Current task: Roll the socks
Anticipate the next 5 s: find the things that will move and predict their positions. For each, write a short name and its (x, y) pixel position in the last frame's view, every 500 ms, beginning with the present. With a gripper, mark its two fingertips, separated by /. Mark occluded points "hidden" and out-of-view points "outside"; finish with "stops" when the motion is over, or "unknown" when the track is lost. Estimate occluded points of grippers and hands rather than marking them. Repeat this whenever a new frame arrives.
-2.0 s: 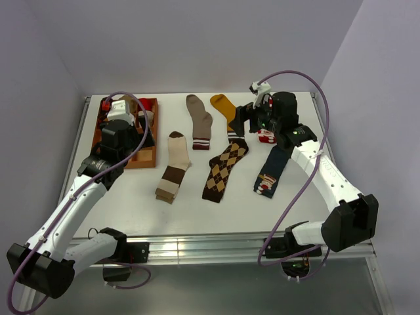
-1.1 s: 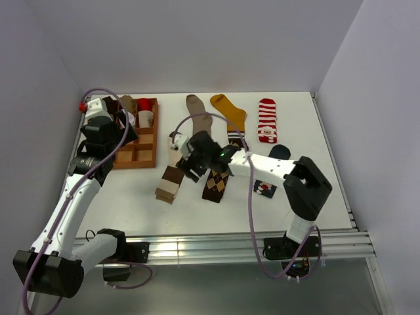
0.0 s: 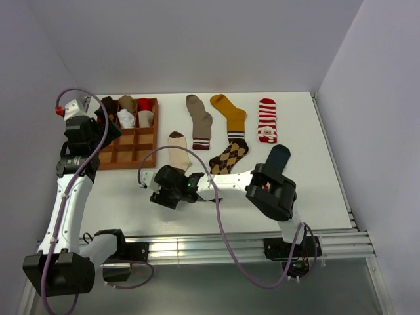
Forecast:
cream and brown striped sock pair: (175, 168) (175, 168) (175, 168) (179, 168) (182, 168) (183, 166) (184, 164) stops
robot's left gripper: (97, 137)/(115, 125) (98, 137)/(117, 125) (98, 137)/(117, 125) (110, 141)/(125, 130) (156, 165)/(163, 162) (173, 174)/(182, 174) (182, 181)/(191, 183) (182, 185)/(190, 187) (183, 187)/(190, 188) (187, 186)/(187, 186) (188, 186)/(188, 186)
robot's right gripper: (165, 202)/(169, 188) (164, 204)/(168, 191) (165, 200)/(168, 191) (178, 197)/(179, 195) (189, 195)/(190, 194) (190, 193)/(190, 193) (192, 192)/(192, 192) (193, 192)/(193, 192) (193, 191)/(194, 191) (193, 191)/(194, 191) (197, 178)/(203, 175)

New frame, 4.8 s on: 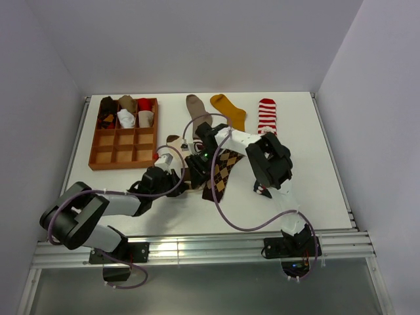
cream and brown striped sock pair: (185, 163) (188, 165) (189, 168) (189, 170) (188, 170) (188, 170) (188, 169) (187, 169) (189, 168) (192, 165) (195, 164)
robot's left gripper: (188, 186)/(188, 186) (188, 187)/(188, 187) (192, 193)/(192, 193) (186, 196)/(186, 196) (185, 197)/(185, 197) (185, 197)/(185, 197) (184, 198)/(184, 198) (184, 196)/(185, 196) (177, 192)/(181, 190) (179, 184)/(185, 181) (191, 171)/(198, 170)
robot's right gripper: (193, 187)/(198, 186) (211, 167)/(216, 163) (212, 196)/(213, 186) (198, 207)/(196, 196) (196, 213)/(194, 203) (194, 208)/(192, 199) (190, 204)/(188, 195) (190, 196)/(190, 195) (196, 191)/(196, 189) (198, 183)/(199, 183) (201, 185)/(201, 184)

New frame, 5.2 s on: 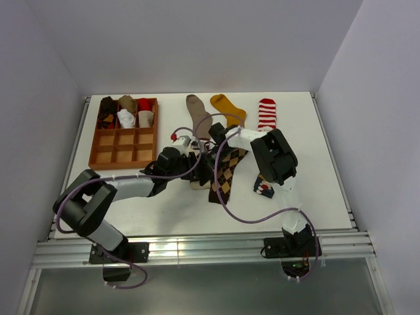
cream and brown striped sock pair: (196, 165) (198, 165) (199, 165) (198, 165) (196, 166) (197, 168) (197, 175) (198, 185) stops
robot's left gripper: (199, 170)/(205, 170) (203, 172)/(208, 171) (200, 177)/(205, 176) (203, 176)/(205, 176) (197, 183)/(202, 182) (199, 185)/(199, 185) (196, 195)/(196, 195) (197, 205)/(197, 205) (198, 206)/(199, 206) (198, 206)/(198, 205) (193, 208)/(196, 205)
robot's right gripper: (201, 185)/(202, 184) (204, 184)/(204, 184) (205, 184)/(205, 184) (207, 182)/(207, 182) (206, 186)/(206, 186) (205, 187)/(207, 187) (215, 180)/(217, 177) (214, 190)/(215, 183) (210, 210)/(208, 201) (207, 214)/(205, 205) (203, 208)/(202, 205)

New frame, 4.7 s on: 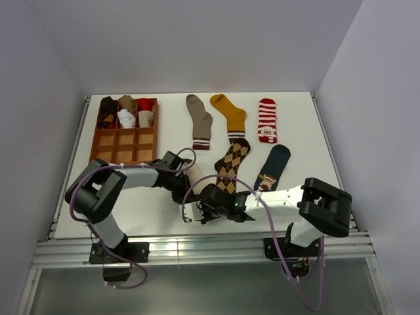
cream and brown striped sock pair: (199, 186) (197, 185) (196, 184) (199, 185) (202, 186) (205, 188) (205, 188) (205, 188) (205, 188) (206, 188) (208, 190)
robot's left gripper: (197, 206)/(198, 206) (191, 207)/(195, 204) (181, 203)/(187, 199) (179, 188)/(187, 185) (195, 187)/(202, 188) (203, 195)/(208, 196) (202, 192)/(209, 194) (205, 198)/(211, 200) (204, 199)/(210, 201) (203, 200)/(209, 202) (210, 203)/(211, 204)
robot's right gripper: (204, 208)/(204, 206) (203, 206)/(203, 204) (206, 201)/(206, 200) (208, 202)/(208, 201) (210, 204)/(210, 204) (211, 205)/(212, 204) (212, 204)/(212, 204) (212, 204)/(212, 204) (212, 204)/(212, 204) stops

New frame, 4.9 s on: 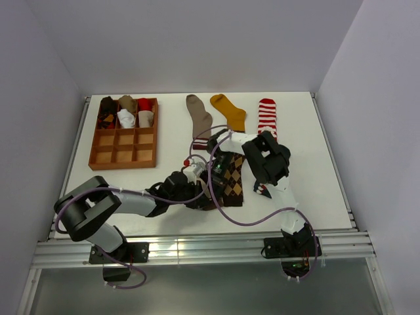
robot's left gripper: (210, 203)/(211, 203) (209, 206)/(209, 206) (206, 207)/(207, 207) (200, 207)/(201, 207) (200, 207)/(201, 207) (200, 207)/(201, 207) (200, 207)/(201, 207) (199, 207)/(201, 206) (192, 201)/(200, 198) (181, 196)/(190, 193) (175, 197)/(183, 195)
robot's right gripper: (214, 204)/(215, 203) (218, 192)/(220, 190) (229, 190)/(231, 189) (236, 186)/(238, 184) (223, 198)/(224, 187) (213, 216)/(210, 202) (208, 216)/(205, 203) (205, 209)/(205, 206) (205, 204)/(204, 201) (211, 211)/(210, 209) (209, 205)/(209, 204)

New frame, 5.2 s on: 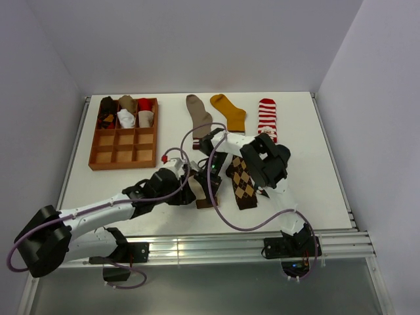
cream and brown striped sock pair: (201, 189) (205, 188) (206, 188) (207, 190) (209, 191) (209, 194) (209, 194) (208, 193) (208, 193) (206, 193) (202, 193)
robot's left gripper: (185, 196)/(195, 196) (197, 194)/(208, 198) (203, 198)/(209, 200) (208, 201)/(208, 201) (211, 202)/(211, 202) (210, 205)/(210, 205) (208, 204)/(208, 204) (208, 205)/(208, 205) (207, 206)/(207, 206) (202, 205)/(204, 204) (189, 199)/(195, 197)
robot's right gripper: (209, 203)/(210, 202) (210, 202)/(211, 202) (211, 202)/(211, 201) (211, 203)/(213, 202) (211, 189)/(213, 186) (223, 180)/(226, 173) (229, 207)/(227, 193) (219, 211)/(216, 196) (217, 215)/(213, 204) (210, 209)/(209, 206) (207, 209)/(206, 206)

